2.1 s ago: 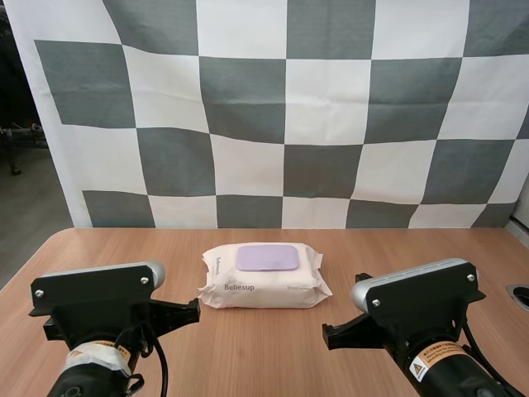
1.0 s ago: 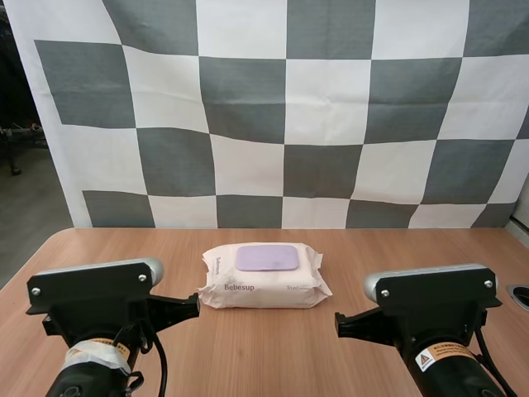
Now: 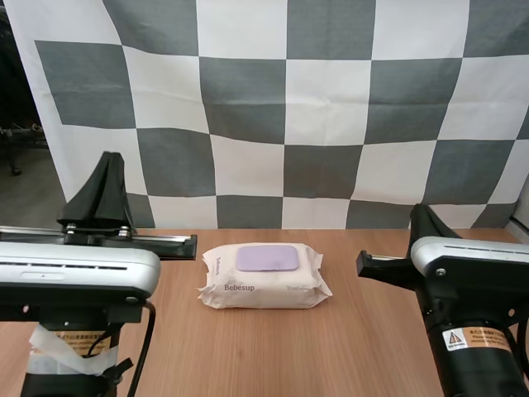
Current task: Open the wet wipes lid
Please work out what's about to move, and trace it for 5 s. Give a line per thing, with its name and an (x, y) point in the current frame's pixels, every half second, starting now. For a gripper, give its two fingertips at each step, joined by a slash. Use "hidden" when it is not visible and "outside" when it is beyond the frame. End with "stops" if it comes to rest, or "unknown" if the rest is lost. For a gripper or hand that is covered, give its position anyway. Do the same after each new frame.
robot's left gripper: (108, 155)/(108, 155) outside outside (166, 211)/(166, 211) (191, 284)/(191, 284) (185, 269)/(186, 269) (181, 272)/(199, 283) (204, 279)/(218, 288) (217, 282)/(234, 295) (212, 284)/(230, 297) (226, 291)/(229, 293)
robot's right gripper: (425, 209)/(425, 209) (455, 66)/(455, 66) (418, 114)/(418, 114) (386, 208)/(386, 208) (373, 219)/(373, 219) (352, 227)/(352, 227) (305, 249)/(310, 237) (294, 259)/(301, 243) stops

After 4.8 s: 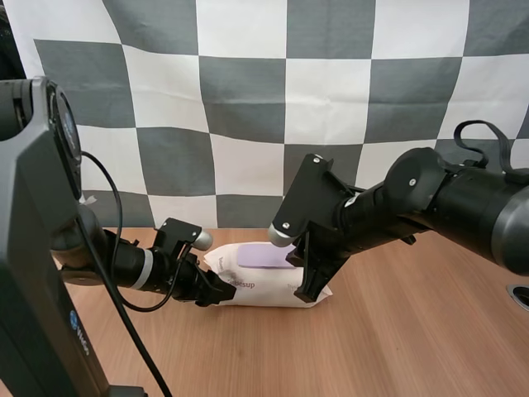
pale pink wet wipes pack: (265, 275) (272, 278) (276, 280) (276, 282) stops
purple flip lid: (268, 256) (271, 254) (272, 255) (272, 256) (271, 257) (270, 256) (268, 252) (267, 240) (268, 243) (269, 250) (269, 253)
robot's left gripper: (220, 286)/(234, 294) (236, 293)/(236, 294) (241, 302)/(241, 303) stops
robot's right gripper: (293, 261)/(300, 245) (294, 273)/(296, 255) (289, 273)/(291, 257) (289, 268)/(291, 253) (288, 267)/(291, 251) (287, 267)/(288, 260) (288, 256)/(288, 255) (283, 226)/(284, 225) (274, 216)/(274, 216) (276, 212)/(276, 212) (300, 289)/(300, 289)

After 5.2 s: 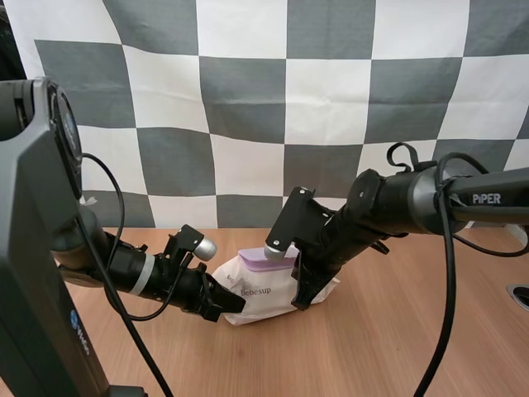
purple flip lid: (269, 253) (269, 247) (264, 232) (260, 231) (256, 235) (257, 235) stops
robot's left gripper: (242, 306)/(242, 306) (242, 306)/(243, 306) (242, 306)/(243, 306) (242, 306)/(243, 306) (242, 306)/(242, 306) (242, 304)/(243, 305) (224, 245)/(228, 248) (234, 224)/(234, 225) (195, 173)/(195, 173) (159, 239)/(159, 239) (155, 266)/(155, 266)
robot's right gripper: (299, 273)/(299, 273) (287, 252)/(287, 252) (278, 224)/(278, 224) (276, 227)/(276, 227) (266, 232)/(266, 232) (265, 236)/(265, 236) (283, 175)/(284, 174) (342, 150)/(342, 149) (373, 174)/(373, 174) (390, 205)/(390, 205) (380, 247)/(380, 247)

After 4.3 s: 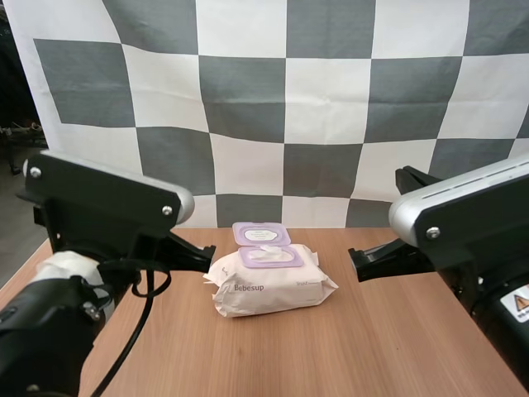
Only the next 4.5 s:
robot's left gripper: (163, 191)/(163, 192) (160, 258)/(161, 258) (140, 281)/(140, 281) (161, 284)/(161, 284) (166, 283)/(166, 283) (157, 283)/(158, 283) stops
robot's right gripper: (404, 175)/(405, 175) (385, 231)/(385, 231) (375, 273)/(375, 273) (358, 287)/(358, 287) (356, 287)/(356, 287) (376, 257)/(376, 257) (412, 233)/(412, 233) (380, 255)/(380, 255) (378, 286)/(378, 286) (396, 284)/(396, 284)

